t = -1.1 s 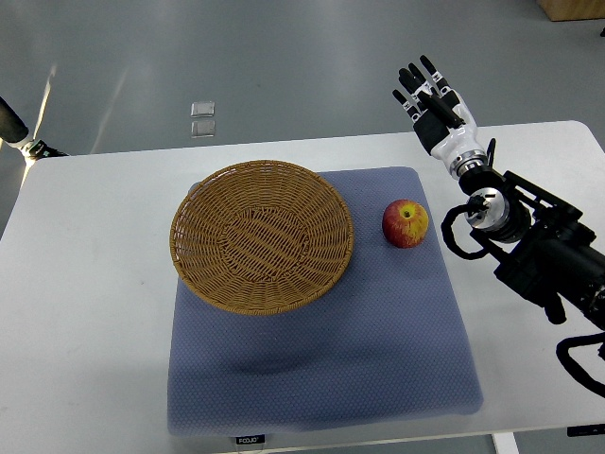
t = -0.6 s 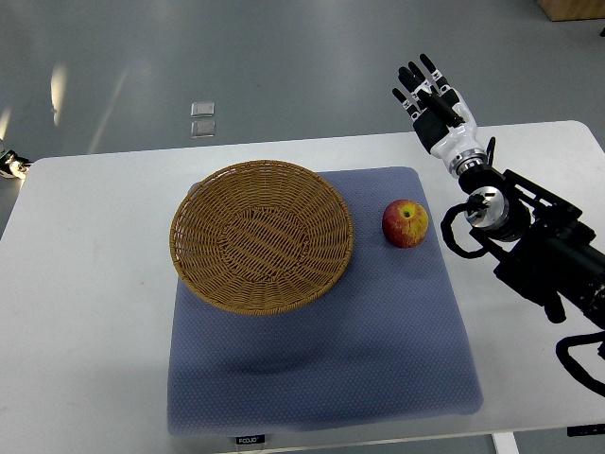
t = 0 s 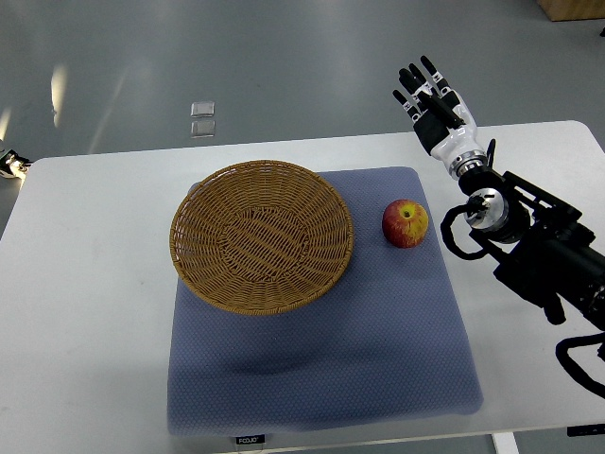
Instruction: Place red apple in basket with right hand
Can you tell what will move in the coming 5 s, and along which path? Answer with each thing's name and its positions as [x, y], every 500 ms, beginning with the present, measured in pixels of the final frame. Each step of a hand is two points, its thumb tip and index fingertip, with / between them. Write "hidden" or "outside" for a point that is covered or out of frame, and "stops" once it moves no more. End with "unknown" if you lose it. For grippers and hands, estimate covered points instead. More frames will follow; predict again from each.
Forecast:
red apple: [406, 223] [406, 223] [406, 223] [406, 223] [406, 223] [406, 223] [406, 223] [406, 223] [406, 227] [391, 186] [338, 156]
black and white robot hand: [402, 75]/[423, 58] [418, 63]/[441, 44] [430, 64]/[444, 14] [418, 127]/[393, 55] [409, 209]/[354, 153] [418, 245]/[360, 203] [420, 247]/[363, 209] [422, 249]/[366, 214] [414, 249]/[377, 226] [399, 208]/[361, 185] [349, 180]/[308, 157]

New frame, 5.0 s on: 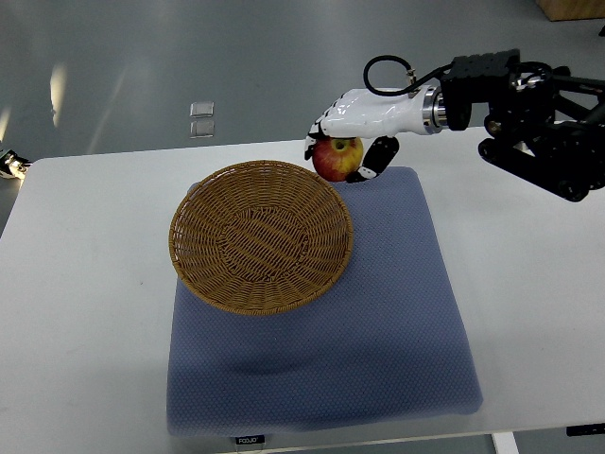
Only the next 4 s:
red apple: [337, 156] [310, 192] [282, 227] [276, 241] stops
black and white robot hand: [348, 180]/[307, 157] [321, 215]/[275, 190] [294, 249]/[243, 222] [293, 251]/[231, 219] [306, 225]/[247, 187] [336, 170]/[297, 116] [359, 113]/[363, 47] [397, 98]/[422, 57] [397, 89]/[417, 61]

